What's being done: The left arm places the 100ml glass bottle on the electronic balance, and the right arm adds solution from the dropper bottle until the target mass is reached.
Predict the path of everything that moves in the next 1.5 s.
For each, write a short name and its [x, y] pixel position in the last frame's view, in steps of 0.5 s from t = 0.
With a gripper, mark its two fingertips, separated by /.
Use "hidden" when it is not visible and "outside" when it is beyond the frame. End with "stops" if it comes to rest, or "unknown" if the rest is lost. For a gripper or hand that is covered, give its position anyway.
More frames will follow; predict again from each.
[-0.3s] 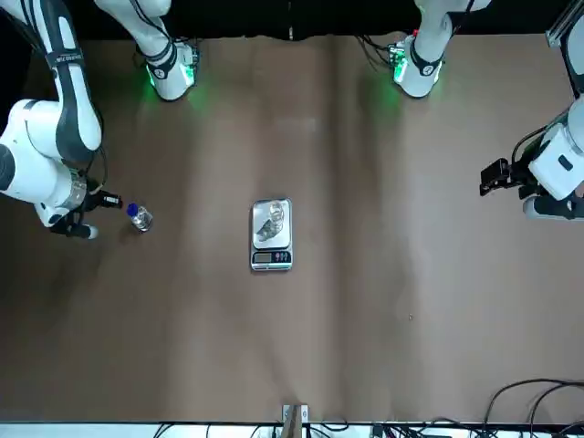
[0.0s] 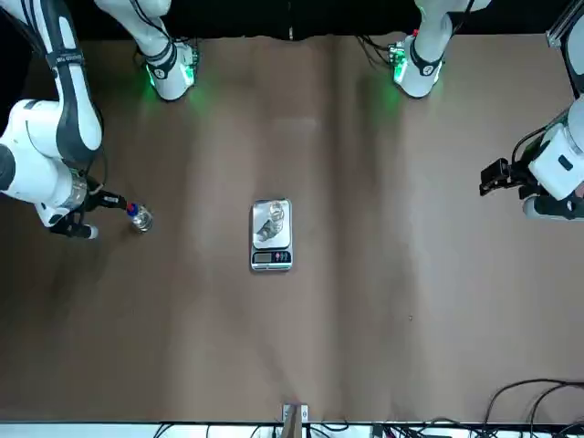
left gripper: [128, 202]/[127, 209] [126, 201]/[126, 211] [120, 191]/[120, 205] [108, 161]/[111, 177]

